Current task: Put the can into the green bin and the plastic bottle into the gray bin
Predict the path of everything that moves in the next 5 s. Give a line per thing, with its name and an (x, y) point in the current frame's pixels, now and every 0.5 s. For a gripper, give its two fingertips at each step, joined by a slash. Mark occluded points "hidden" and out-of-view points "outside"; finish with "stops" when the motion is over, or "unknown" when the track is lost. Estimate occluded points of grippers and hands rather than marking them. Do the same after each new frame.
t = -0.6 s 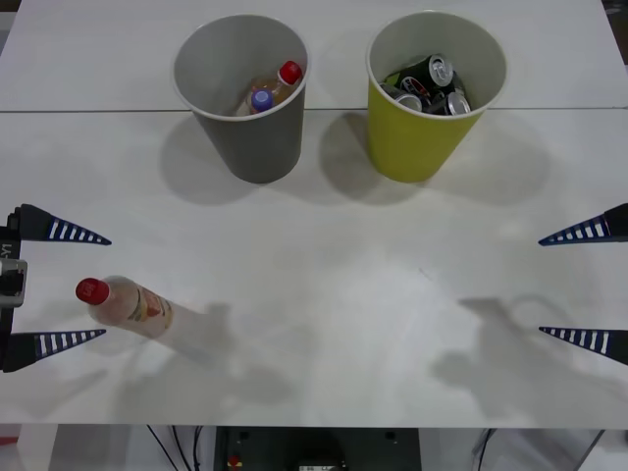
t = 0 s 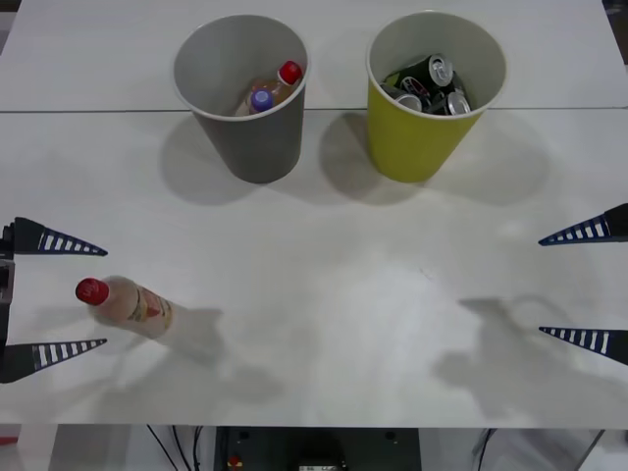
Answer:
clear plastic bottle with red cap and fruit label: (128, 306) (128, 306) (128, 306) (128, 306) (128, 306) (128, 306) (127, 305) (125, 301) (121, 291) (117, 282) (107, 245)
left gripper: (108, 253)/(107, 340) (103, 260)/(109, 343) (98, 266)/(111, 345) (96, 272)/(116, 347) (106, 274)/(131, 344) (117, 274)/(147, 339) (132, 273)/(159, 329) (138, 274)/(160, 317) (132, 270)/(151, 305) (127, 266)/(142, 293) (122, 233)/(134, 257)

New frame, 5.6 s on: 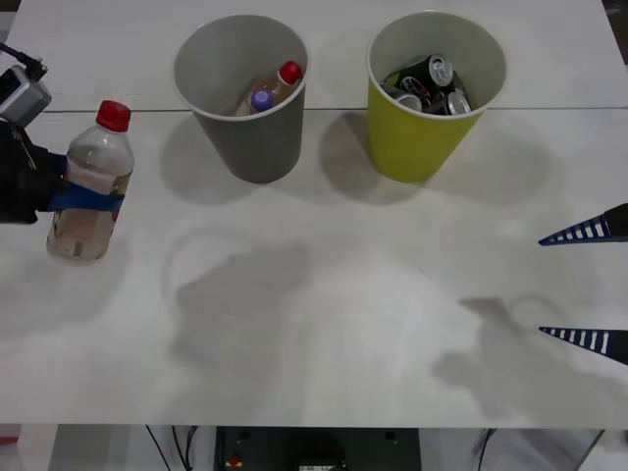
clear plastic bottle with red cap and fruit label: (92, 185) (118, 74) (148, 17) (192, 0) (225, 7) (238, 40) (237, 66) stops
left gripper: (115, 176)/(125, 199) (141, 61)/(153, 81) (173, 9)/(183, 27) (214, 0)/(224, 2) (247, 0)/(257, 6) (238, 0)/(256, 21) (160, 15)/(196, 56) (99, 61)/(132, 119) (77, 117)/(98, 190) (76, 168)/(86, 247) (74, 220)/(74, 305)

